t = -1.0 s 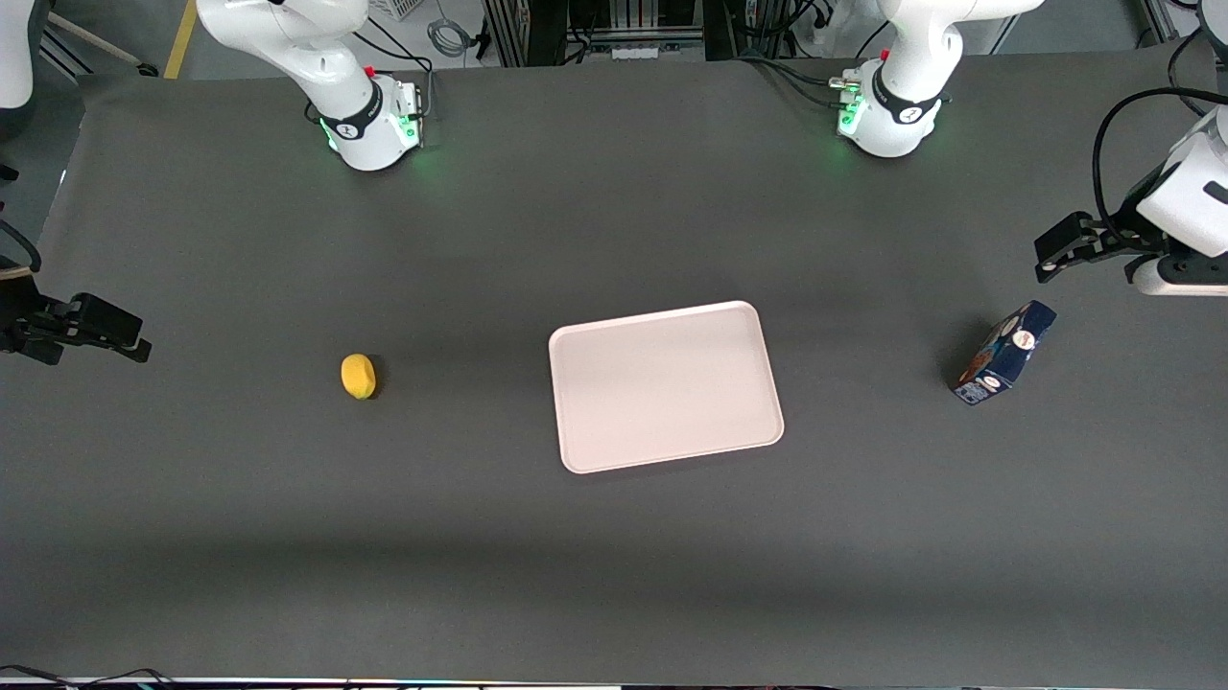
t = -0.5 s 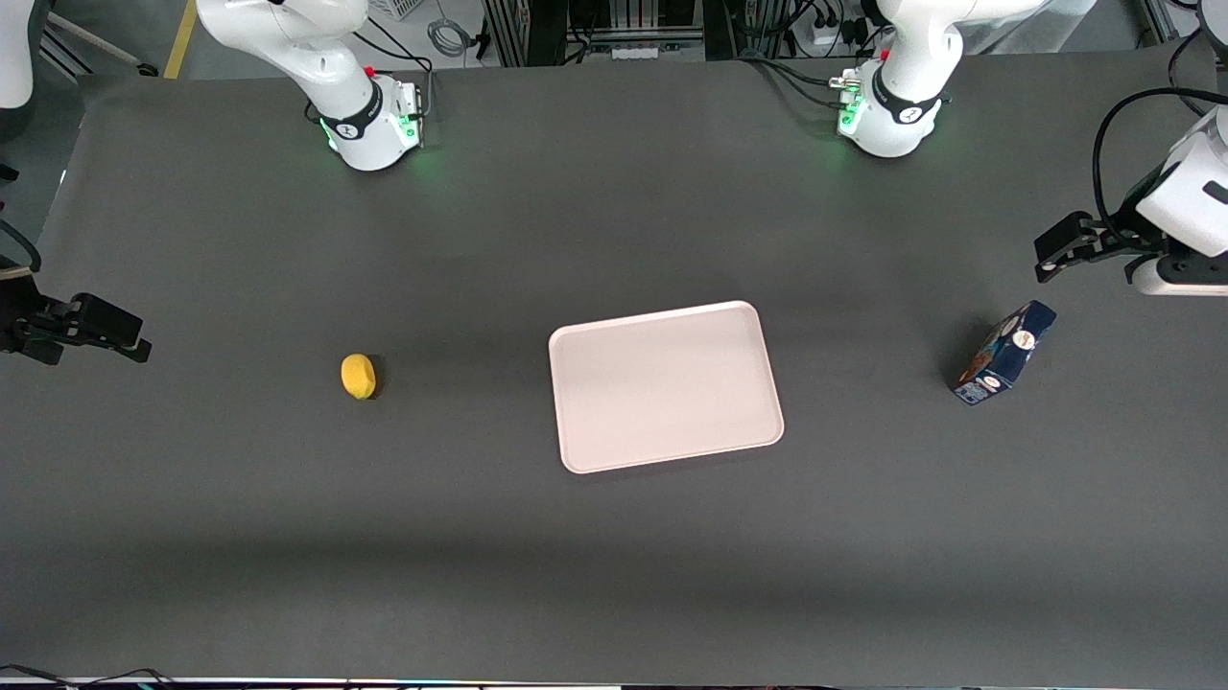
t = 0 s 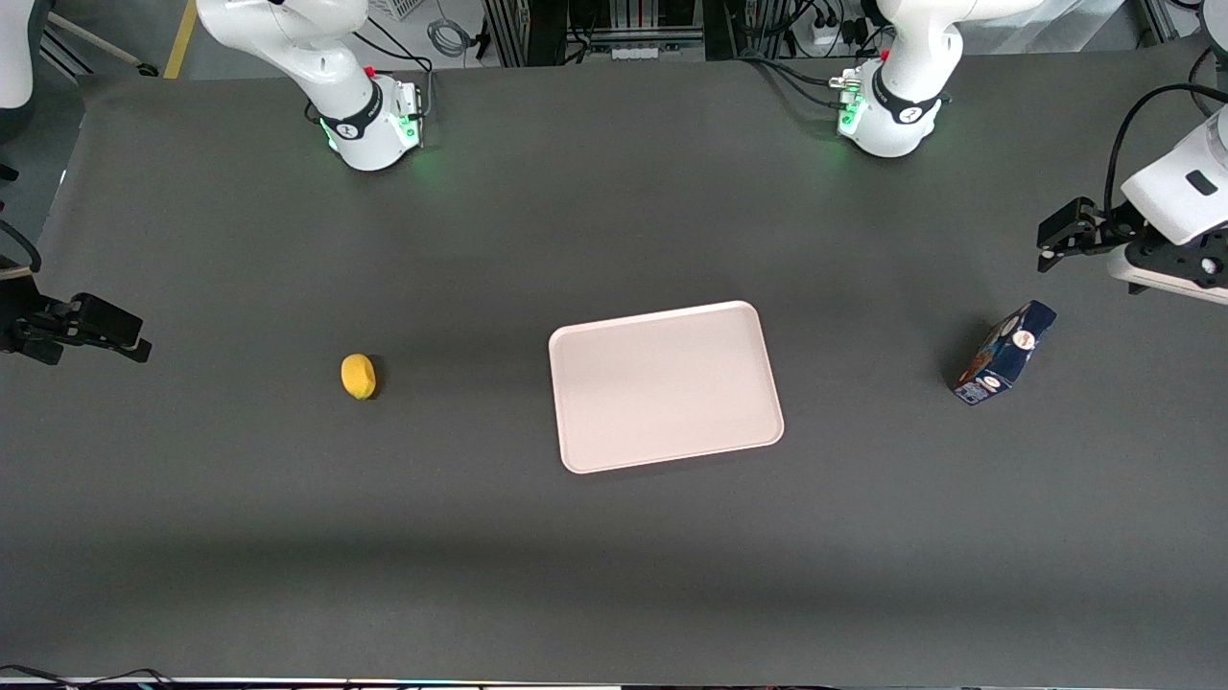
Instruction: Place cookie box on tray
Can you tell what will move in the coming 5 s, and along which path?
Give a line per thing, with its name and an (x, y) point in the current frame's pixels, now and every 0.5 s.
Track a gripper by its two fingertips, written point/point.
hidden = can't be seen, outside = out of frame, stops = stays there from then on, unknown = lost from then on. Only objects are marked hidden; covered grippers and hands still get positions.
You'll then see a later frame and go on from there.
dark blue cookie box: (1005, 353) (1005, 353) (1005, 353) (1005, 353) (1005, 353) (1005, 353) (1003, 355) (1004, 357) (1002, 353) (954, 343) (858, 326)
right gripper: (1042, 266)/(1042, 238) (1060, 283)/(1060, 256) (1031, 302)/(1030, 279) (1017, 323)/(1012, 300) (1006, 340)/(994, 317) (999, 349)/(982, 326) (999, 352)/(984, 330) (1003, 353)/(991, 332) (1004, 349)/(993, 326) (955, 340)/(946, 317) (855, 328)/(848, 305)

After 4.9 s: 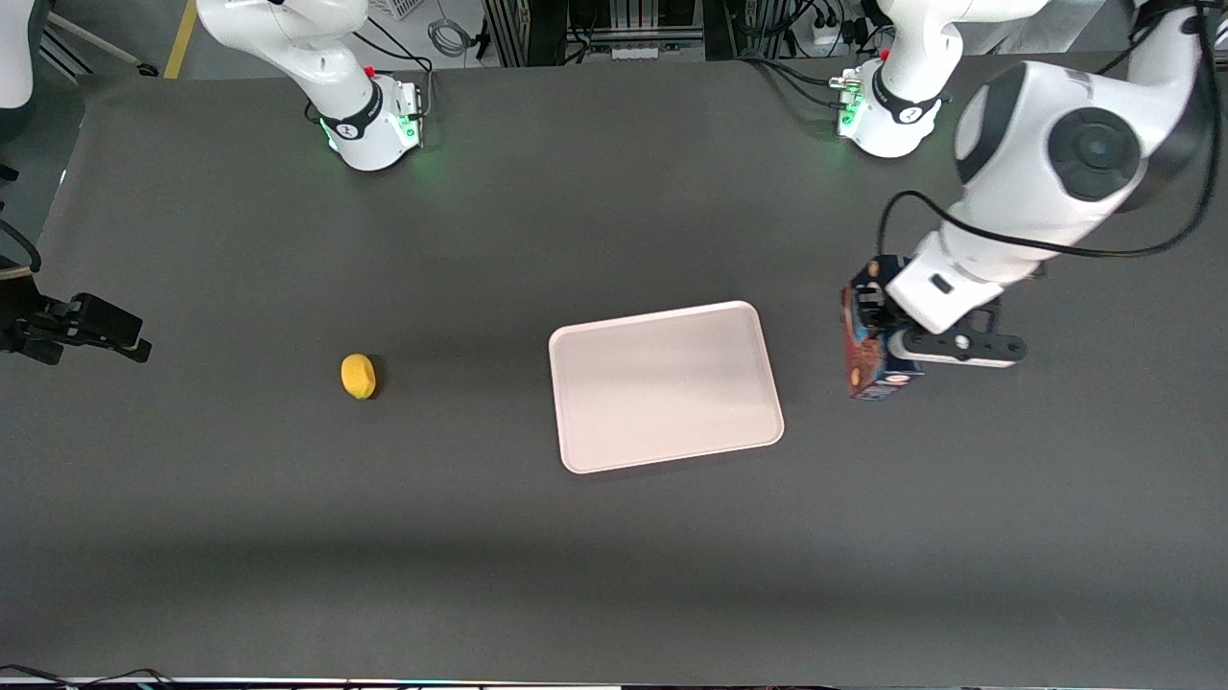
dark blue cookie box: (881, 328) (784, 329) (750, 362) (739, 380) stops
right gripper: (879, 330)/(871, 307) (775, 330)/(775, 309) (735, 358)/(754, 349) (721, 380)/(750, 372) (719, 381)/(750, 374) (711, 386)/(753, 376) (725, 392)/(758, 378) (858, 394)/(860, 371) (1013, 346)/(1009, 318) (1050, 307)/(1046, 275) (1048, 291)/(1045, 260)

